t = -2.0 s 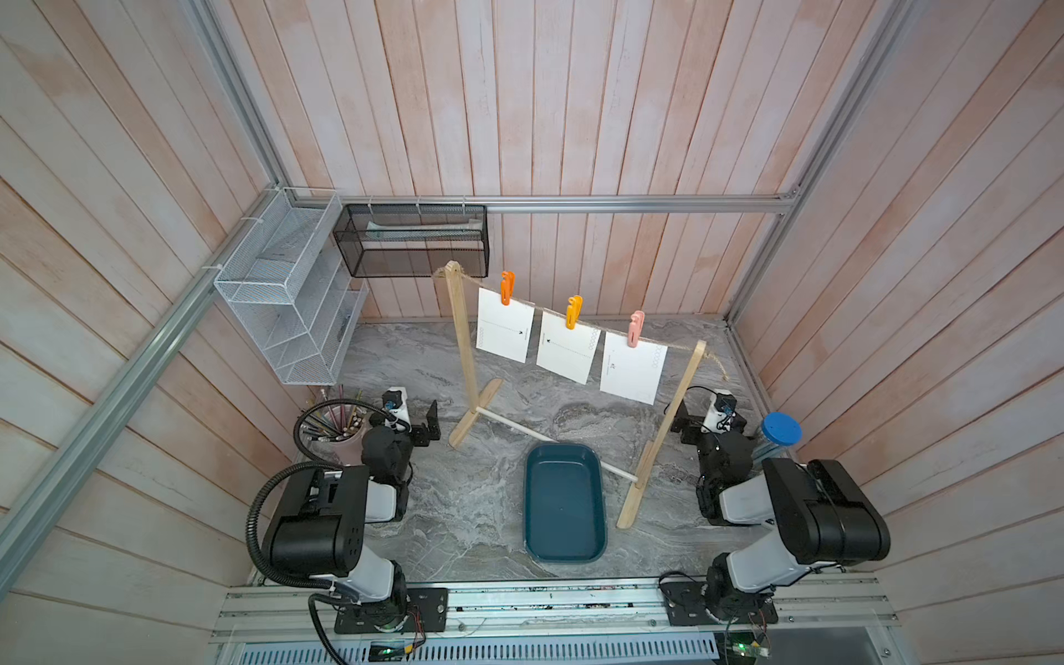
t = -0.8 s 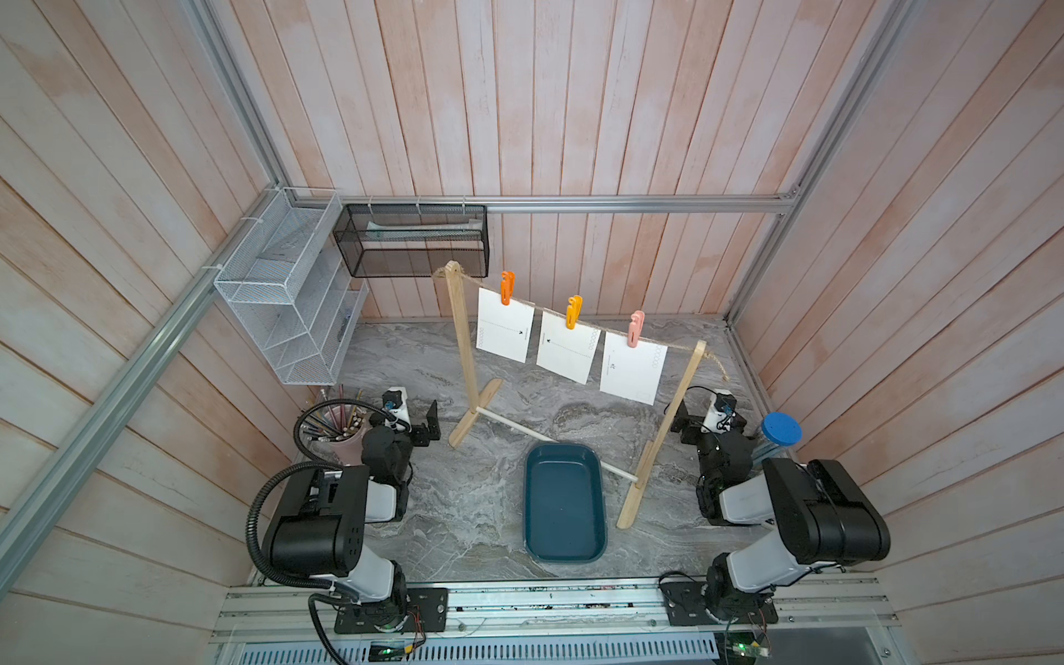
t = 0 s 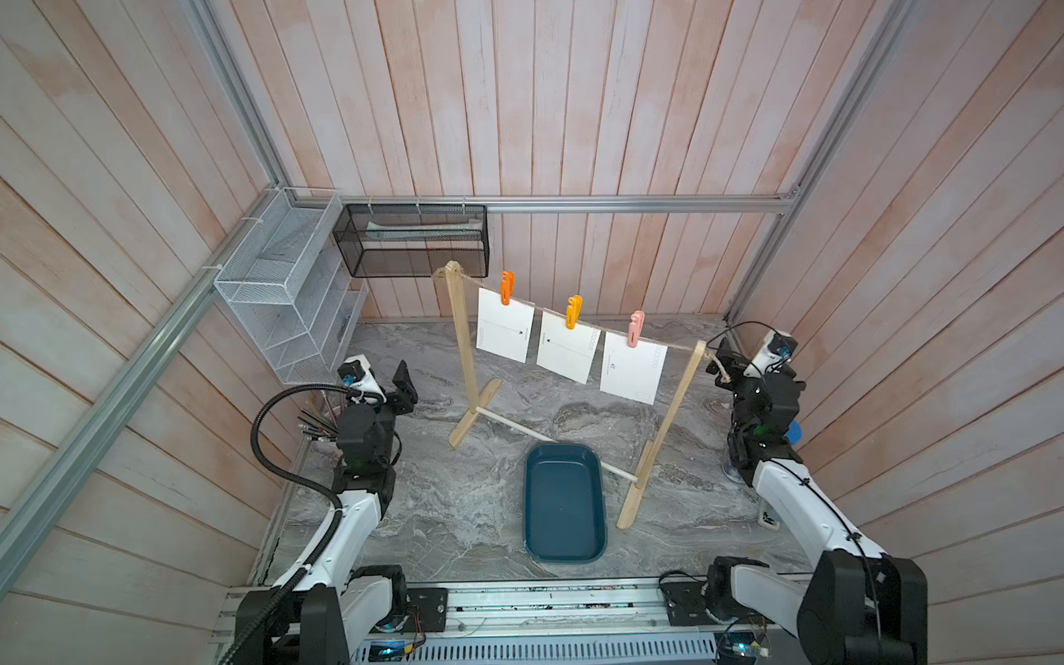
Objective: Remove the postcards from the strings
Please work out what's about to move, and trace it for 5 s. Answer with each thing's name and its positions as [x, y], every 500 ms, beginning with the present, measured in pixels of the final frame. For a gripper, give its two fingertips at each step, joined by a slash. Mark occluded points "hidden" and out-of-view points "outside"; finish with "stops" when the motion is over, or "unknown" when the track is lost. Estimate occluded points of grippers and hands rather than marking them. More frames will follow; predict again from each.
robot's left gripper: [374, 370]/[404, 363] [447, 361]/[471, 362] [542, 381]/[559, 394] [578, 381]/[594, 393] [594, 373]/[612, 387] [600, 372]/[619, 386] [606, 370]/[625, 384] [610, 367]/[628, 381] [612, 368]/[629, 382] [621, 378]/[625, 382] [625, 385]/[625, 385]
robot's right gripper: [725, 340]/[770, 354] [745, 296]/[793, 310] [737, 278]/[782, 276] [691, 299]/[721, 280] [656, 303]/[685, 281] [655, 303]/[685, 280] [649, 306]/[678, 282] [631, 309]/[660, 286] [628, 306]/[658, 282] [624, 308]/[654, 283] [620, 313]/[647, 283]

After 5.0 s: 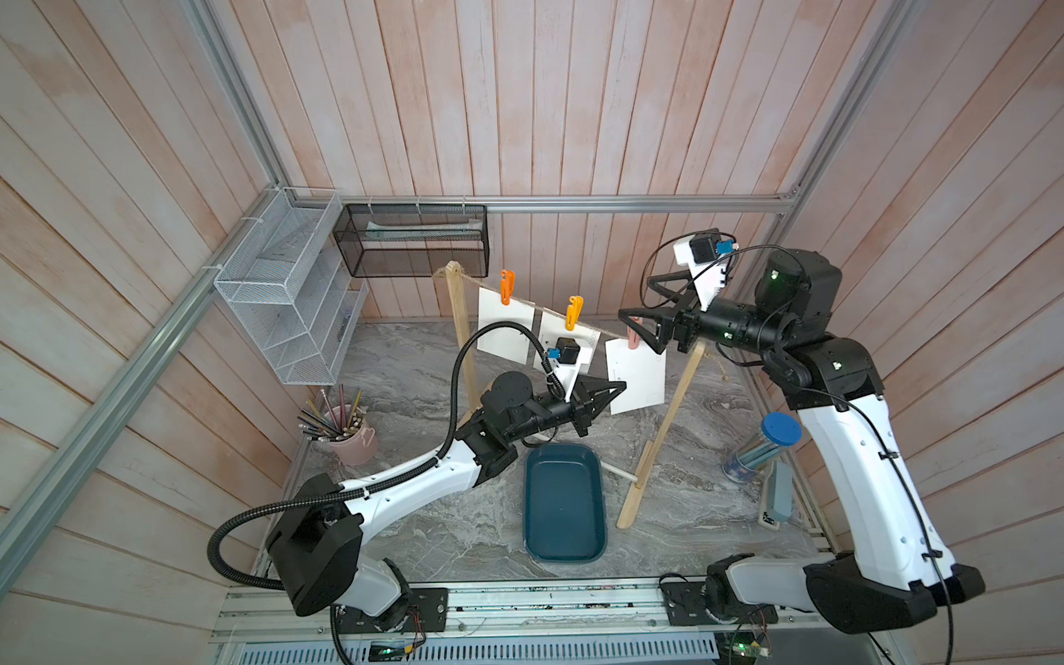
robot's right gripper: [620, 313]/[647, 283] [613, 320]/[636, 287] [611, 327]/[627, 296] [610, 329]/[621, 302] [609, 331]/[618, 304] [607, 332]/[615, 305] [604, 333]/[614, 303] [606, 331]/[614, 309] [608, 322]/[610, 318] [610, 317]/[613, 313] [623, 297]/[627, 293]

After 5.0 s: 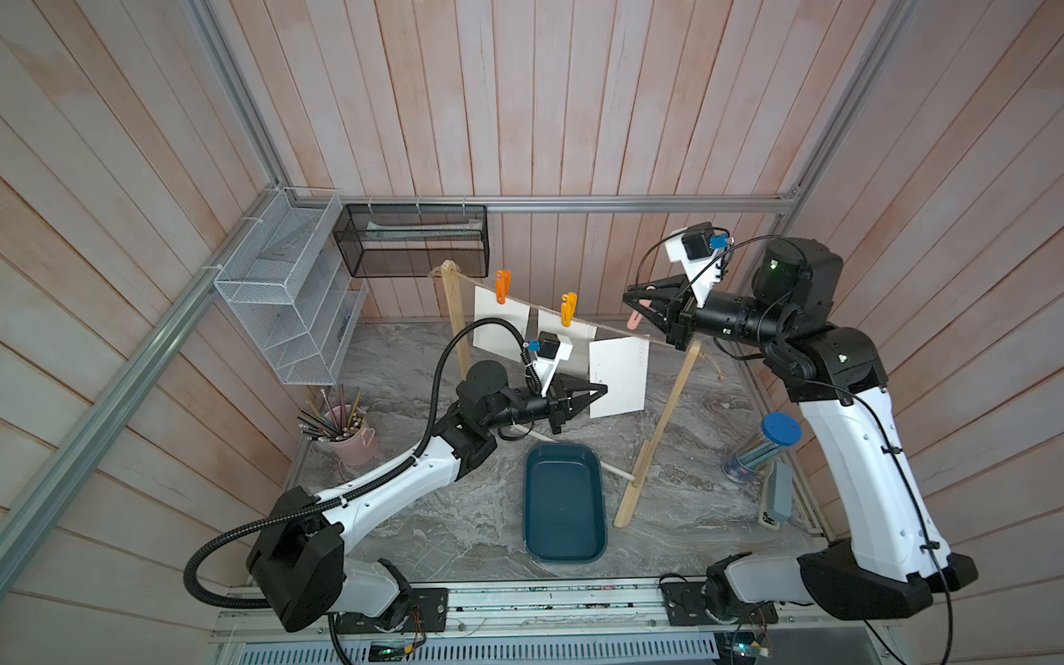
pink clothespin: [638, 313] [633, 321] [605, 379] [564, 454] [555, 484] [553, 492] [550, 487] [547, 474] stops
white postcard: [619, 376] [600, 388] [556, 419] [504, 471] [497, 499] stops
robot's left gripper: [606, 389]/[606, 389] [593, 400]/[593, 400] [543, 425]/[543, 425] [497, 485]/[497, 485] [491, 513]/[491, 513] [494, 513]/[494, 513] [480, 509]/[490, 507] [473, 491]/[488, 488] [503, 407]/[523, 407] [505, 349]/[522, 349] [530, 340]/[546, 344]
robot's right gripper: [624, 297]/[627, 292] [630, 289]/[633, 284] [585, 364]/[588, 358] [545, 443]/[548, 439] [544, 475]/[547, 473] [546, 480]/[550, 478] [546, 487]/[563, 480] [541, 457]/[562, 447] [550, 399]/[581, 377] [572, 295]/[606, 274] [553, 276]/[587, 254]

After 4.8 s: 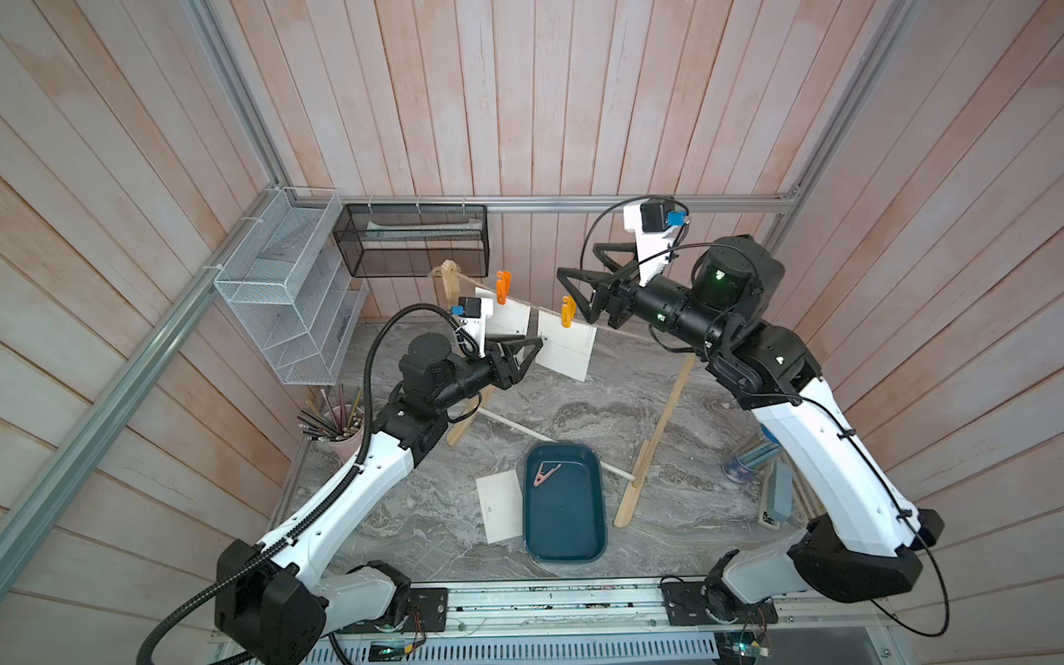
robot's left gripper: [525, 339]/[541, 343] [540, 343]/[556, 349] [545, 343]/[563, 352] [542, 341]/[563, 351] [549, 339]/[568, 352] [550, 341]/[569, 355] [555, 344]/[566, 354] [557, 351]/[558, 351] stops
robot's right gripper: [559, 272]/[593, 249] [554, 267]/[587, 244] [551, 271]/[583, 247] [551, 271]/[583, 247] [549, 277]/[581, 253] [549, 278]/[581, 254] [552, 279]/[583, 255] [544, 298]/[569, 271] [544, 310]/[559, 287] [548, 309]/[558, 289] [547, 306]/[553, 294]

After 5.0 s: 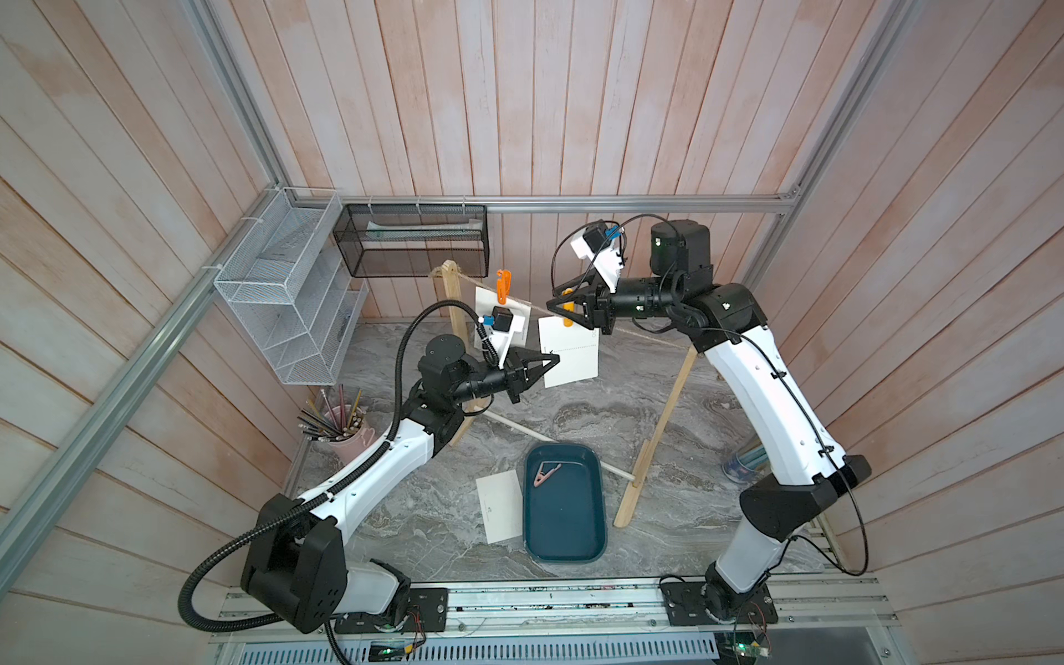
yellow clothespin: [569, 309] [567, 311] [579, 298] [591, 308] [568, 397] [559, 449] [557, 477] [556, 495] [567, 498] stops
white postcard: [569, 349] [567, 351] [563, 356] [547, 368] [513, 415] [500, 456] [500, 484] [500, 503] stops
robot's left gripper: [558, 358]/[558, 358] [558, 359]/[558, 360] [553, 368]/[553, 368] [541, 379]/[541, 379] [505, 424]/[505, 424] [489, 487]/[489, 487] [491, 507]/[491, 507] [495, 509]/[495, 509] [478, 508]/[491, 503] [470, 481]/[493, 473] [464, 399]/[485, 393]
robot's right gripper: [547, 306]/[553, 294] [549, 297]/[551, 294] [561, 280]/[564, 275] [583, 276]/[586, 271] [550, 382]/[553, 376] [544, 454]/[547, 450] [548, 473]/[551, 471] [544, 480]/[550, 478] [542, 472]/[562, 465] [531, 438]/[560, 424] [515, 379]/[544, 354]

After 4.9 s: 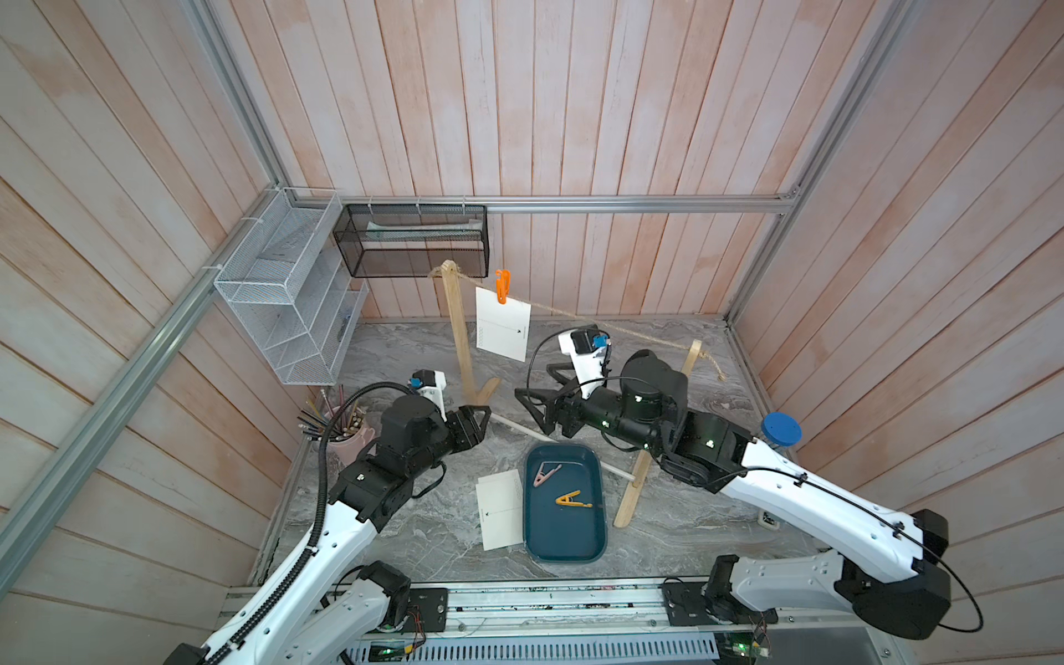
robot's left gripper: [469, 417]/[490, 411] [448, 341]/[473, 336] [463, 325]/[488, 326] [473, 319]/[496, 324] [482, 318]/[502, 331] [487, 322]/[505, 335] [491, 322]/[505, 334] [494, 324]/[504, 334] [493, 321]/[505, 334] [500, 325]/[502, 327] [502, 327]/[502, 327]
robot's right gripper: [517, 391]/[547, 369] [515, 326]/[542, 300] [513, 285]/[540, 256] [509, 266]/[535, 240] [504, 265]/[530, 241] [498, 261]/[528, 237] [492, 263]/[522, 240] [489, 267]/[517, 241] [491, 263]/[518, 235] [494, 262]/[519, 232] [494, 272]/[513, 239]

